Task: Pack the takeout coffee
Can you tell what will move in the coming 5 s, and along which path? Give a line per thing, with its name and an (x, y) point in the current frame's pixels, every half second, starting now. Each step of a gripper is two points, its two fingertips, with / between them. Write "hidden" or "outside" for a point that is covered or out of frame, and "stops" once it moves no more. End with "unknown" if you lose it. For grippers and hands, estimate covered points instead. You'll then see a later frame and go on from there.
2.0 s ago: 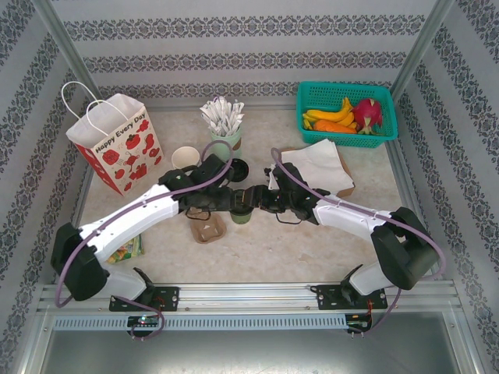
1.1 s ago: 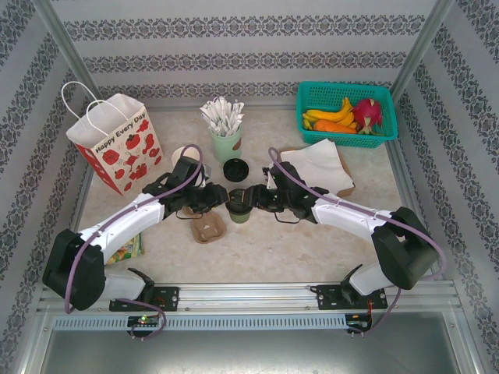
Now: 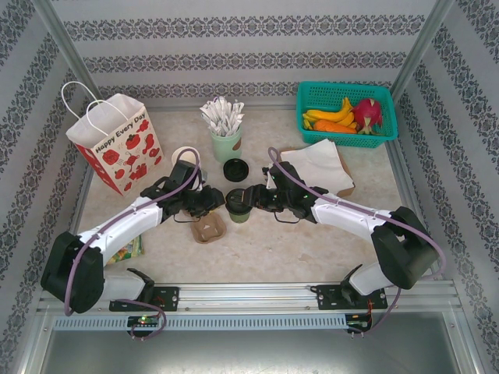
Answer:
green coffee cup with black lid: (239, 206) (239, 206) (241, 203) (240, 204) (239, 204) (239, 204) (239, 204) (239, 203) (247, 198) (257, 165) (262, 148)
robot's left gripper: (220, 205)/(225, 202) (224, 204)/(227, 202) (228, 202)/(228, 202) (223, 199)/(224, 199) (220, 202)/(222, 201) (197, 209)/(220, 199) (194, 212)/(220, 202) (193, 213)/(219, 203) (194, 210)/(221, 200) (194, 197)/(219, 187) (186, 195)/(212, 186)
robot's right gripper: (244, 199)/(252, 202) (243, 199)/(252, 202) (245, 197)/(253, 199) (243, 199)/(255, 200) (241, 198)/(256, 200) (232, 198)/(254, 196) (230, 202)/(253, 199) (229, 201)/(251, 197) (234, 198)/(252, 195) (250, 158)/(268, 161) (256, 132)/(273, 136)

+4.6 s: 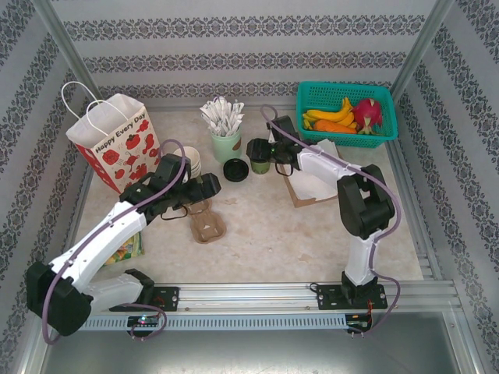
green coffee cup with black lid: (260, 157) (263, 146) (266, 134) (268, 130) stops
brown cardboard cup carrier: (204, 217) (204, 217) (204, 217) (204, 217) (204, 217) (207, 216) (245, 207) (249, 205) stops
robot's left gripper: (191, 196)/(216, 186) (185, 195)/(211, 186) (183, 195)/(209, 185) (180, 200)/(206, 190) (176, 223)/(201, 214) (197, 223)/(222, 219) (237, 214)/(261, 219) (216, 209)/(241, 217) (107, 154)/(137, 136) (68, 161)/(84, 134) (79, 156)/(87, 140)
robot's right gripper: (252, 151)/(270, 154) (257, 128)/(274, 133) (260, 122)/(277, 128) (260, 122)/(281, 129) (268, 122)/(291, 128) (278, 148)/(302, 153) (286, 168)/(311, 173) (271, 171)/(295, 166) (260, 166)/(283, 155) (257, 176)/(278, 160) (259, 185)/(279, 167)

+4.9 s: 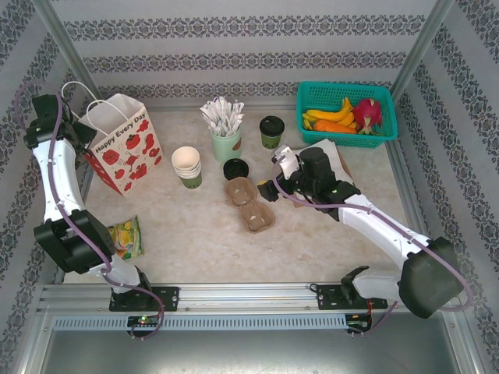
brown cardboard cup carrier: (249, 205) (249, 205) (249, 205) (249, 205) (249, 205) (250, 205) (254, 207) (262, 204) (283, 181) (304, 158) (316, 152)
white paper bag with red prints: (116, 144) (120, 160) (124, 176) (130, 191) (147, 200) (162, 207) (172, 207) (185, 207) (212, 200) (238, 192) (250, 192)
robot's left gripper: (77, 158)/(88, 138) (85, 148)/(85, 148) (67, 149)/(68, 148) (88, 189)/(88, 189) (114, 208)/(114, 208) (123, 209)/(123, 209) (129, 210)/(130, 210) (147, 208)/(147, 208) (178, 194)/(178, 194) (200, 186)/(205, 184) (215, 182)/(227, 179)
robot's right gripper: (259, 184)/(279, 166) (261, 189)/(281, 171) (262, 196)/(279, 174) (255, 211)/(260, 189) (253, 211)/(250, 196) (253, 213)/(249, 201) (249, 210)/(247, 205) (259, 204)/(259, 204) (304, 164)/(304, 164) (318, 153)/(319, 153) (332, 150)/(333, 150)

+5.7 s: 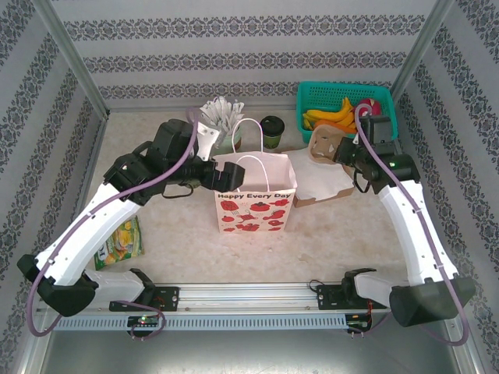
brown cardboard cup carrier: (328, 148) (330, 153) (313, 148) (292, 145) (274, 148) (262, 150) (269, 154) (269, 163) (268, 168) (266, 176) (269, 181)
white paper bag with red prints: (254, 192) (254, 192) (254, 192) (254, 192) (255, 194) (255, 195) (256, 194) (256, 194) (255, 196) (258, 197) (264, 197)
robot's left gripper: (216, 163)/(243, 174) (244, 163)/(253, 172) (248, 165)/(248, 166) (250, 169)/(250, 169) (249, 170)/(250, 170) (250, 175)/(251, 175) (250, 169)/(250, 170) (251, 171)/(251, 172) (248, 178)/(248, 178) (254, 185)/(254, 185) (257, 189)/(257, 190)
robot's right gripper: (346, 149)/(346, 149) (347, 157)/(347, 158) (328, 143)/(328, 144) (295, 143)/(296, 143) (269, 148)/(270, 149) (264, 154)/(264, 154) (278, 158)/(278, 158) (273, 166)/(273, 166) (274, 168)/(274, 169) (273, 179)/(274, 180) (275, 184)/(275, 184)

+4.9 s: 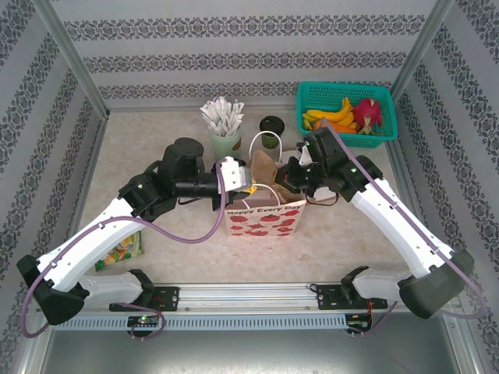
brown cardboard cup carrier: (269, 181) (267, 184) hidden hidden (257, 190) (256, 191) (255, 194) (254, 196) (252, 198) stops
robot's left gripper: (256, 187)/(256, 188) (264, 196)/(264, 196) (269, 199)/(269, 199) (268, 185)/(268, 202) (233, 132)/(252, 159) (233, 122)/(250, 135) (250, 132)/(251, 133) (246, 126)/(246, 126) (247, 128)/(252, 130) (222, 145)/(237, 158) (236, 176)/(244, 204)
robot's right gripper: (275, 182)/(275, 182) (271, 185)/(272, 185) (268, 188)/(269, 188) (267, 193)/(267, 193) (264, 193)/(264, 193) (263, 193)/(264, 193) (264, 193)/(265, 193) (265, 200)/(265, 200) (261, 205)/(262, 205) (258, 206)/(259, 206) (257, 206)/(258, 206)

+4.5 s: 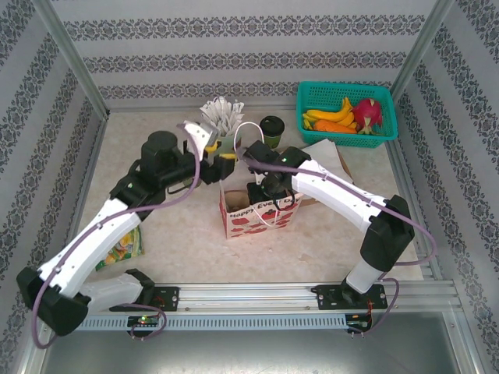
white paper bag with red prints: (260, 195) (259, 195) (258, 196) (258, 196) (257, 196) (256, 195) (255, 193) (254, 190) (252, 187) stops
robot's left gripper: (222, 144)/(237, 157) (236, 175)/(243, 203) (253, 196)/(254, 215) (262, 224)/(261, 226) (253, 200)/(254, 223) (202, 169)/(228, 195) (196, 174)/(222, 177) (208, 182)/(225, 181) (221, 181)/(222, 181) (220, 181)/(220, 181) (218, 180)/(218, 180)
robot's right gripper: (258, 206)/(259, 206) (257, 206)/(258, 206) (257, 203)/(258, 203) (257, 205)/(257, 205) (256, 208)/(257, 208) (255, 207)/(256, 207) (253, 206)/(254, 206) (252, 205)/(252, 205) (253, 208)/(253, 208) (250, 211)/(252, 211) (244, 210)/(257, 208)

